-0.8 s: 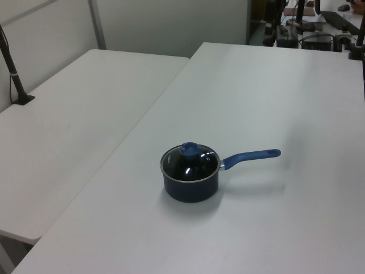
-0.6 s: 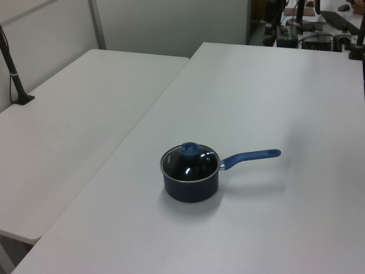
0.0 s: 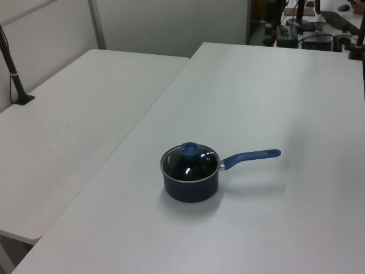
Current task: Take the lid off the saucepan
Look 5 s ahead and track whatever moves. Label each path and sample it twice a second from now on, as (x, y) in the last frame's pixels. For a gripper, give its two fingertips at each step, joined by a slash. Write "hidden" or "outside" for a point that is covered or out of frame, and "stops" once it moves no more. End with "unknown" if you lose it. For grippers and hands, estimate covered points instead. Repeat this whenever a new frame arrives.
glass lid with blue knob: (190, 162) (190, 162) (190, 162) (190, 162) (190, 162) (190, 162) (189, 161) (188, 149) (217, 106) (263, 84) (268, 108)
gripper: (276, 25)/(268, 35) (276, 26)/(268, 35) (262, 40)/(261, 51) (243, 67)/(240, 80) (212, 117)/(193, 129) (197, 141)/(178, 154) (194, 150)/(176, 164) (187, 146)/(174, 155) (208, 100)/(197, 107) (260, 79)/(257, 86) (266, 103)/(263, 110)

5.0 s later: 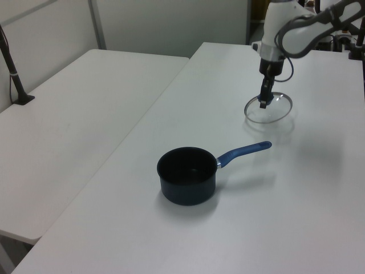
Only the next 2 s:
glass lid with blue knob: (268, 107) (263, 118) stops
gripper: (266, 101)/(263, 108) (268, 104)/(265, 113) (262, 70)/(254, 80) (285, 23)/(276, 31) (284, 25)/(275, 34)

